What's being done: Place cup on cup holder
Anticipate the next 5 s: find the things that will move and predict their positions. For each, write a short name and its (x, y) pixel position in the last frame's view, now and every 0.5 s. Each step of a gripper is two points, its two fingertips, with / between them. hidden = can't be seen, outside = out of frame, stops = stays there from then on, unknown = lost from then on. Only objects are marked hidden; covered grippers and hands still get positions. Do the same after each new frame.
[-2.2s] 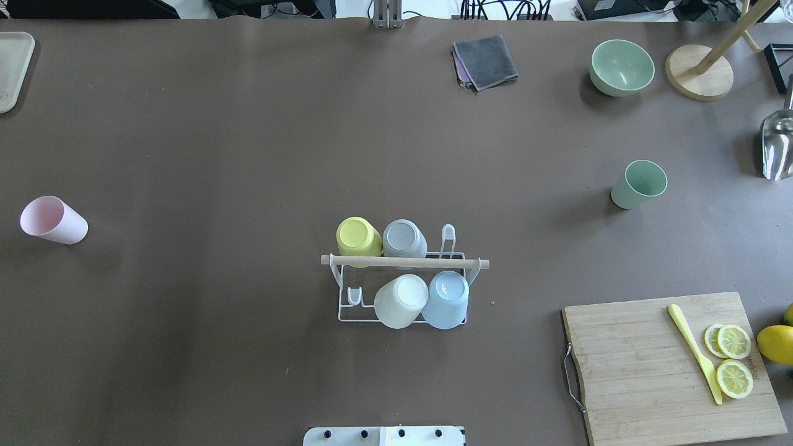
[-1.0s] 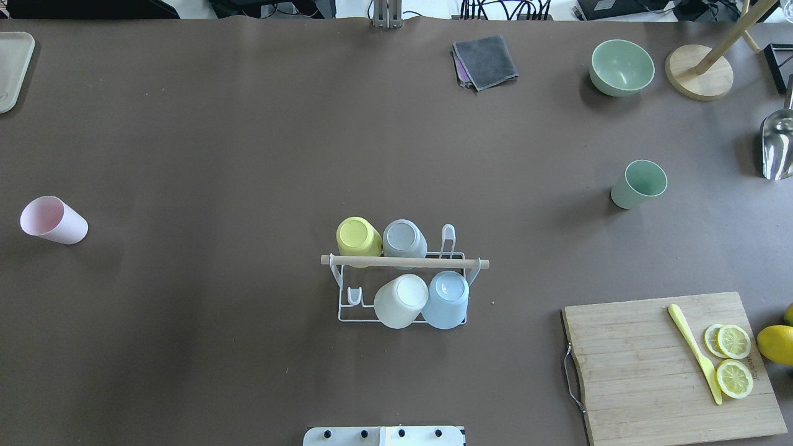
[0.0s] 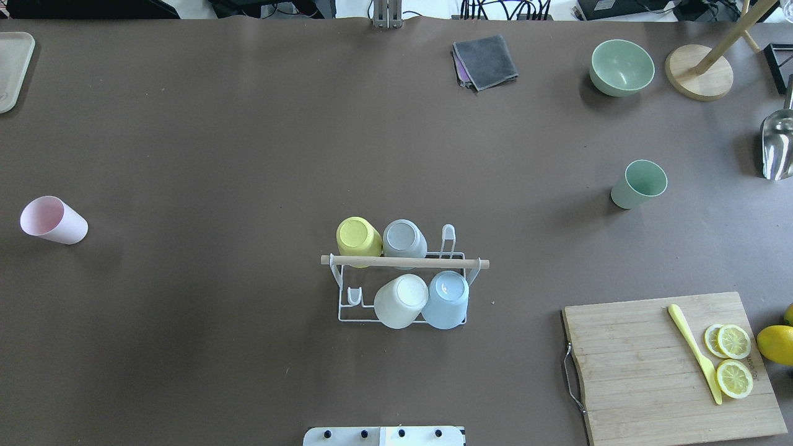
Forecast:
robot's left gripper: outside outside outside/(6, 169) (29, 174)/(49, 219) (52, 179)/(47, 223) (69, 182)/(53, 223) (75, 203)/(61, 243) (71, 197)/(56, 238) (66, 201)/(52, 241) (51, 208)/(39, 249) (46, 210)/(35, 251)
robot's right gripper: outside outside outside outside (781, 129)/outside (714, 133)/(763, 118) (661, 143)/(706, 123) (632, 149)/(674, 126) (621, 163)/(652, 134) (609, 158)/(632, 124) (619, 172)/(637, 136)

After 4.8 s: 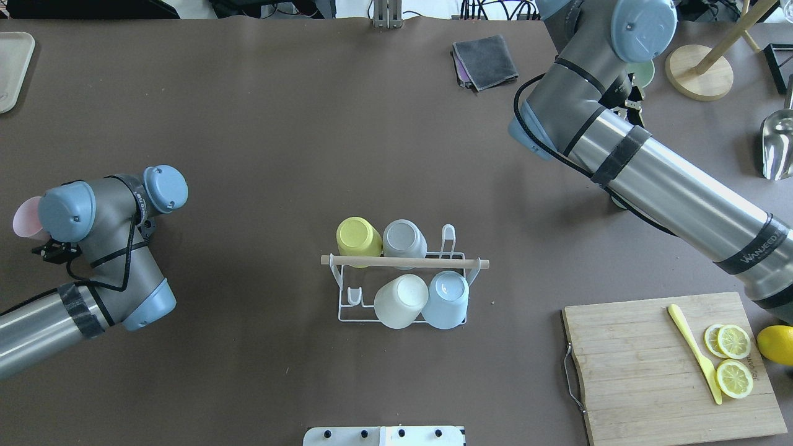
pink cup: (47, 221) (44, 221) (44, 221) (45, 219) hidden (17, 126) (18, 120) (52, 108) (87, 124) (116, 130) (188, 158)
robot's left gripper: (48, 210)/(36, 251) (44, 210)/(34, 251) (46, 208)/(37, 247) (37, 201)/(31, 234) (13, 169)/(13, 203) (0, 119)/(8, 157) (5, 87)/(19, 126) (44, 91)/(58, 129) (87, 111)/(99, 148) (149, 123)/(159, 160) (209, 139)/(214, 184)
robot's right gripper: (617, 166)/(636, 130) (623, 180)/(638, 144) (622, 184)/(631, 148) (628, 187)/(634, 153) (629, 191)/(635, 158) (632, 195)/(638, 163) (633, 196)/(640, 164) (636, 197)/(643, 165) (634, 202)/(641, 170) (637, 202)/(643, 172) (640, 194)/(643, 168)

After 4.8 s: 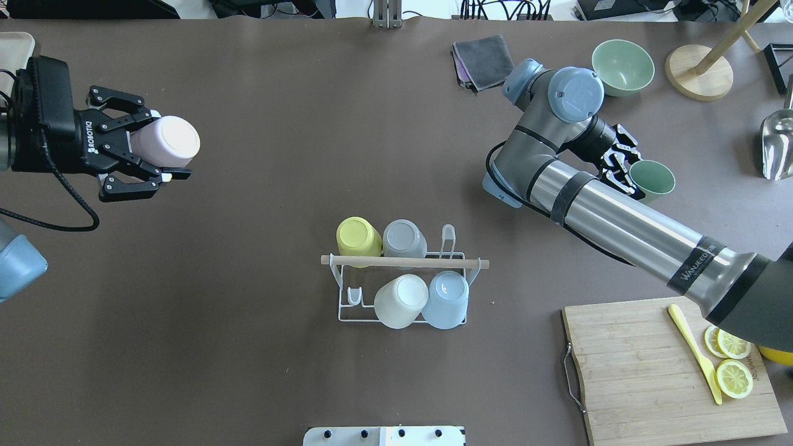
pink cup: (165, 141) (233, 190) (296, 237) (334, 266) (345, 286) (350, 298) stops
mint green cup: (646, 185) (646, 170) hidden hidden (553, 94) (538, 84) (512, 72) (479, 80) (447, 126) (450, 172) (456, 187)
robot's left gripper: (184, 130)/(191, 172) (260, 168)/(261, 220) (325, 219)/(325, 272) (366, 249)/(366, 297) (373, 272)/(372, 319) (369, 267)/(368, 325) (366, 262)/(365, 325) (322, 212)/(324, 279) (241, 154)/(253, 208) (140, 124)/(173, 163) (25, 117)/(72, 151)
robot's right gripper: (640, 197)/(644, 172) (640, 181)/(642, 154) (621, 154)/(625, 125) (588, 130)/(596, 103) (561, 109)/(573, 84) (537, 99)/(552, 76) (515, 79)/(530, 54) (474, 100)/(489, 73) (443, 150)/(458, 120) (444, 198)/(459, 162) (449, 218)/(466, 180)

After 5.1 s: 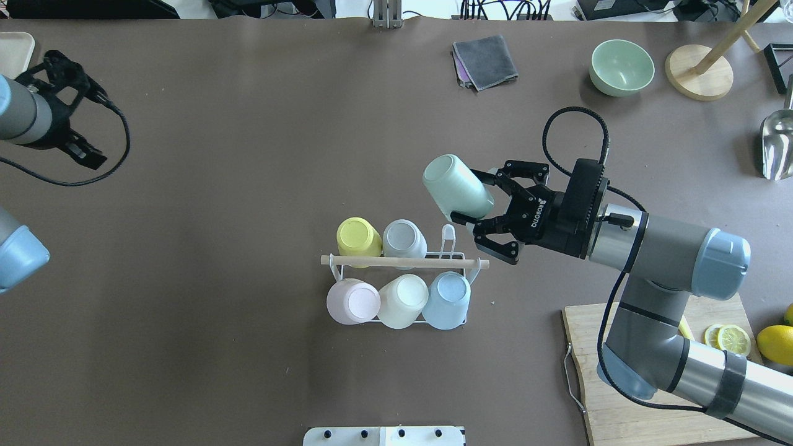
mint green cup: (457, 190) (447, 211) (444, 220) (443, 231) (443, 239) (449, 243) (466, 259) (464, 264) stops
yellow cup: (359, 240) (359, 240) (359, 240) (361, 242) (362, 243) (366, 243) (377, 238) stops
grey cup: (404, 243) (404, 243) (404, 243) (406, 247) (406, 249) (410, 252) (418, 254) stops
light blue cup: (446, 300) (446, 300) (446, 300) (445, 306) (444, 311) (445, 315) (445, 322) stops
robot's left gripper: (0, 117)/(51, 149) outside outside outside outside outside stops
robot's right gripper: (447, 222)/(464, 184) (440, 234)/(458, 196) (438, 242)/(455, 204) (436, 250)/(452, 213) (440, 263)/(454, 225) (450, 266)/(464, 228) (456, 275)/(476, 223) (463, 272)/(481, 219) (484, 263)/(498, 208) (537, 259)/(545, 206) (600, 229)/(613, 185)

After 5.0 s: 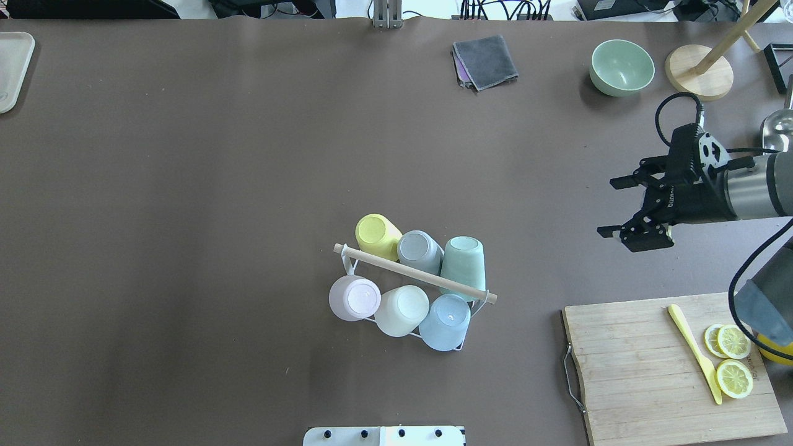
robot's right gripper: (596, 231)/(607, 186) (672, 202)/(696, 167) (774, 186)/outside outside outside outside outside outside outside stops

